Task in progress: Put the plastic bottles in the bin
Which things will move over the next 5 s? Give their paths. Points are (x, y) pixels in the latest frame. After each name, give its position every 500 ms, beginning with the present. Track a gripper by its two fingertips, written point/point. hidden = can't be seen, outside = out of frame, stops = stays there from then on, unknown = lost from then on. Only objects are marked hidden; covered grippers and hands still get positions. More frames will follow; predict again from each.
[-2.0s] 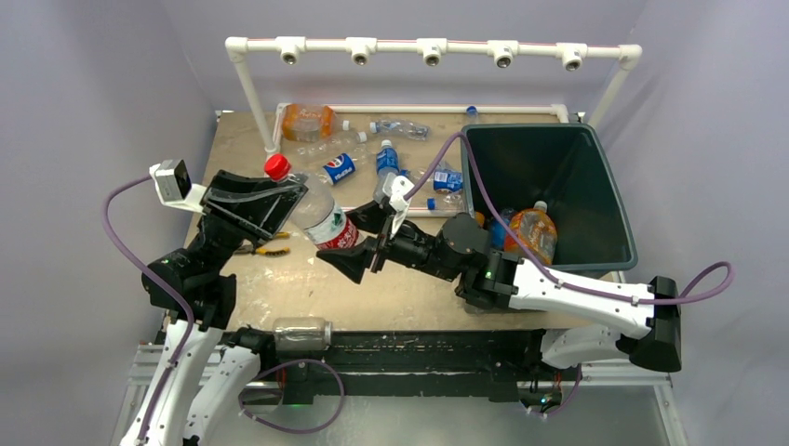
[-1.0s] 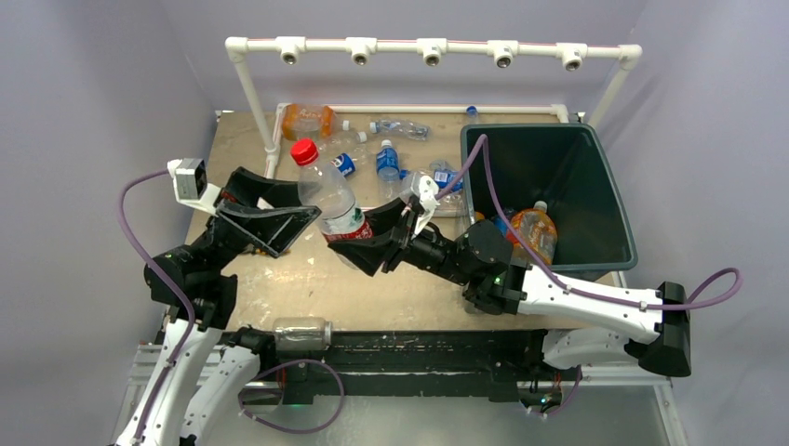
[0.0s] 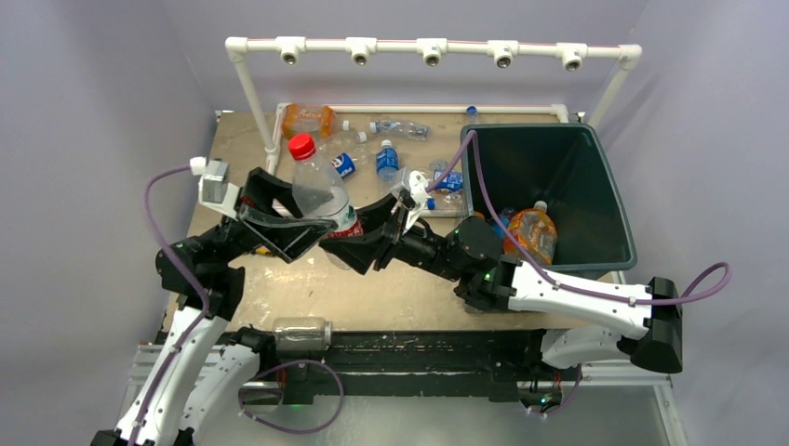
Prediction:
clear bottle with red cap and red label: (327, 203) (325, 211) (338, 196) (342, 203) (343, 211) (343, 216) (435, 186) (527, 157) (507, 180) (496, 206) (496, 212)
robot's left gripper: (334, 193)/(334, 216) (350, 206)/(348, 220) (359, 187)/(360, 200) (359, 200)/(361, 212) (358, 208)/(361, 221) (358, 214)/(361, 227) (344, 194)/(360, 226) (311, 194)/(343, 206) (309, 170)/(343, 178) (302, 111)/(343, 119) (332, 81)/(380, 92)
robot's right gripper: (321, 241)/(329, 222) (324, 247)/(335, 225) (354, 250)/(375, 213) (365, 187)/(393, 149) (311, 186)/(339, 159) (305, 173)/(322, 159) (357, 165)/(371, 154) (582, 121)/(599, 122) (515, 139)/(532, 140) (487, 151)/(530, 152) (499, 174)/(537, 160)

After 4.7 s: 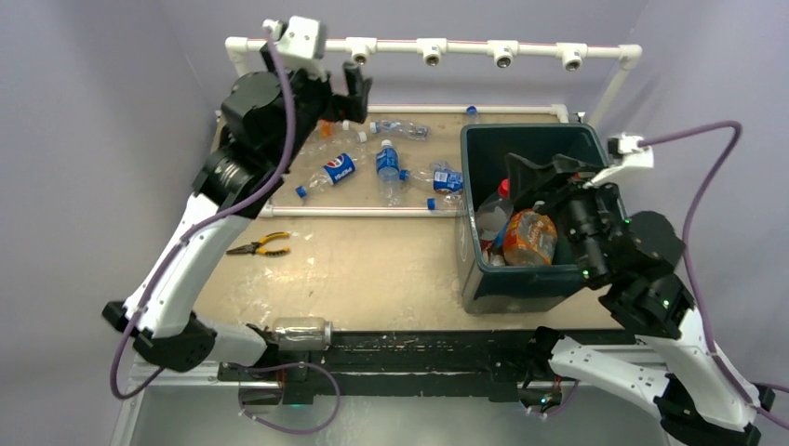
clear bottle with red cap and red label: (493, 218) (498, 207) (501, 201) stops
Pepsi bottle with blue cap: (334, 171) (334, 171) (334, 171) (334, 171) (334, 171) (334, 171) (334, 171) (336, 170) (338, 166) (341, 153) (344, 140)
robot's left gripper: (319, 65)/(368, 76) (300, 165)/(344, 166) (266, 248)/(301, 231) (284, 272)/(315, 254) (281, 274)/(314, 259) (281, 266)/(315, 252) (295, 235)/(329, 224) (295, 185)/(329, 186) (312, 174)/(341, 183) (320, 181)/(341, 188) (317, 158)/(333, 161)
robot's right gripper: (508, 152)/(551, 153) (492, 199)/(526, 175) (485, 218)/(513, 186) (471, 228)/(495, 194) (405, 216)/(425, 179) (377, 230)/(401, 194) (408, 213)/(437, 183) (418, 222)/(446, 193) (421, 224)/(448, 196) stops

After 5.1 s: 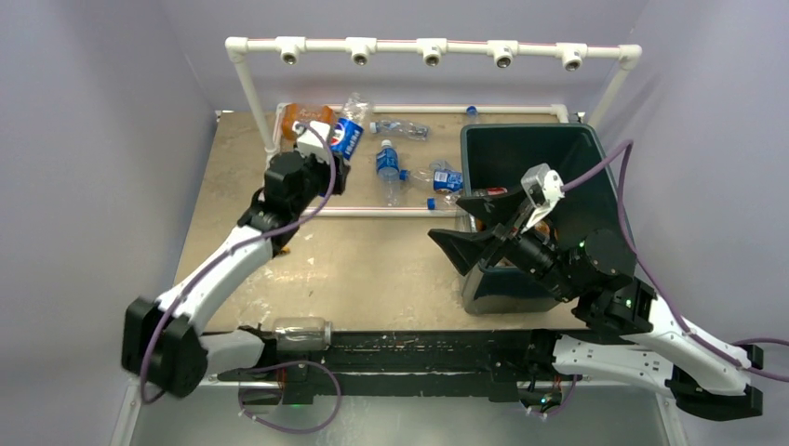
Pepsi bottle with blue cap: (345, 137) (370, 181) (378, 210) (375, 219) (373, 224) (370, 224) (369, 222) (383, 211) (412, 190) (413, 187) (399, 178)
robot's left gripper: (330, 161)/(346, 165) (350, 199)/(362, 212) (357, 221)/(366, 239) (358, 229)/(366, 247) (354, 228)/(363, 248) (353, 227)/(361, 247) (351, 226)/(361, 245) (340, 209)/(362, 245) (316, 165)/(329, 179) (344, 161)/(337, 169) (387, 182)/(374, 202)
robot's right gripper: (430, 227)/(456, 199) (426, 247)/(445, 218) (431, 225)/(454, 196) (383, 203)/(420, 177) (394, 194)/(427, 172) (376, 217)/(400, 197) (374, 214)/(394, 198) (391, 210)/(406, 194) (440, 203)/(453, 181) (454, 208)/(463, 185) (436, 198)/(444, 173)

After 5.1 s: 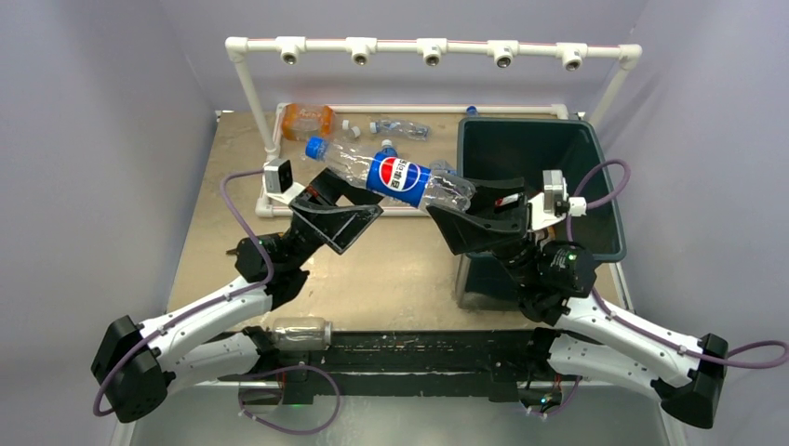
Pepsi bottle with blue cap: (394, 176) (399, 191) (398, 208) (374, 217) (393, 228) (408, 249) (399, 261) (401, 262) (404, 262) (426, 234) (502, 156)
robot's left gripper: (390, 182)/(377, 206) (412, 195)/(400, 228) (410, 194)/(404, 215) (388, 201)/(385, 218) (427, 195)/(434, 213) (419, 252)/(424, 270) (413, 258)/(415, 279) (417, 260)/(419, 280) (420, 262)/(422, 281) (396, 232)/(407, 278) (320, 203)/(347, 241)
robot's right gripper: (429, 199)/(436, 175) (436, 212)/(443, 188) (427, 234)/(433, 209) (424, 243)/(439, 205) (472, 218)/(489, 172) (404, 198)/(426, 165) (435, 219)/(450, 187) (400, 228)/(410, 199) (394, 225)/(398, 211) (420, 205)/(427, 192) (568, 111)/(580, 104)

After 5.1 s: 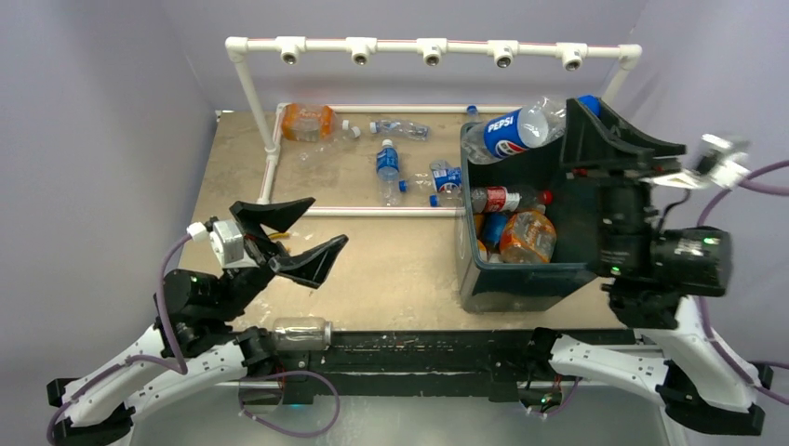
Pepsi bottle with blue cap: (528, 131) (507, 193) (513, 231) stops
blue-label bottle with white cap: (388, 172) (388, 172) (388, 172) (388, 172) (388, 172) (388, 172) (388, 172) (385, 172) (365, 166) (331, 155) (347, 224)
robot's left gripper: (317, 198)/(345, 232) (331, 194)/(365, 217) (298, 192)/(338, 195) (321, 178)/(357, 173) (359, 173)/(390, 172) (370, 173)/(399, 172) (369, 175)/(396, 174) (376, 176)/(393, 176) (364, 159)/(380, 158) (332, 157)/(348, 164) (355, 225)/(361, 245)
robot's right gripper: (567, 97)/(582, 96) (522, 146)/(537, 147) (488, 161)/(532, 159) (478, 191)/(511, 168) (474, 217)/(503, 187) (491, 220)/(519, 191) (489, 223)/(517, 195) (488, 224)/(515, 198) (495, 226)/(519, 200) (463, 228)/(482, 199) (417, 219)/(436, 187)

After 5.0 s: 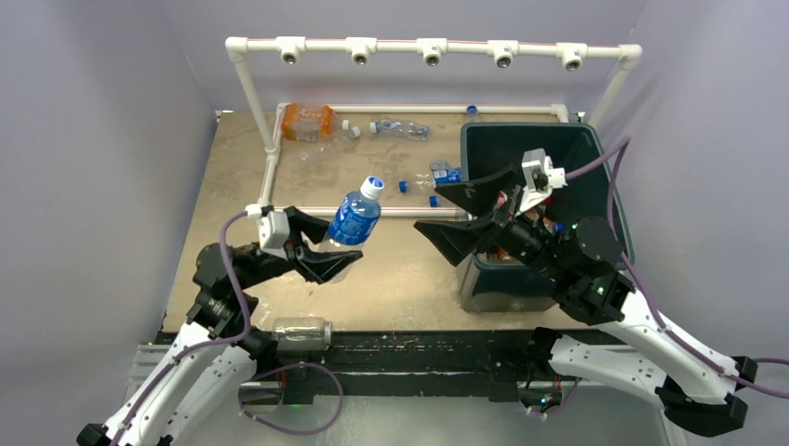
blue-label bottle with white cap: (349, 229) (346, 240) (347, 242) (348, 244) (447, 154) (503, 169) (508, 215) (517, 247) stops
robot's left gripper: (354, 228)/(360, 248) (354, 237)/(359, 258) (355, 239)/(359, 261) (354, 236)/(360, 265) (332, 211)/(353, 243) (322, 203)/(351, 224) (333, 203)/(364, 202) (353, 195)/(378, 181) (385, 182)/(400, 163) (394, 191)/(406, 167) (406, 184)/(414, 162)
robot's right gripper: (414, 218)/(433, 186) (374, 213)/(388, 185) (361, 208)/(372, 187) (358, 207)/(361, 200) (483, 122)/(494, 113) (514, 138)/(530, 139) (482, 160)/(523, 161) (497, 169)/(527, 150) (463, 196)/(488, 167) (479, 195)/(505, 167) (482, 195)/(508, 167)

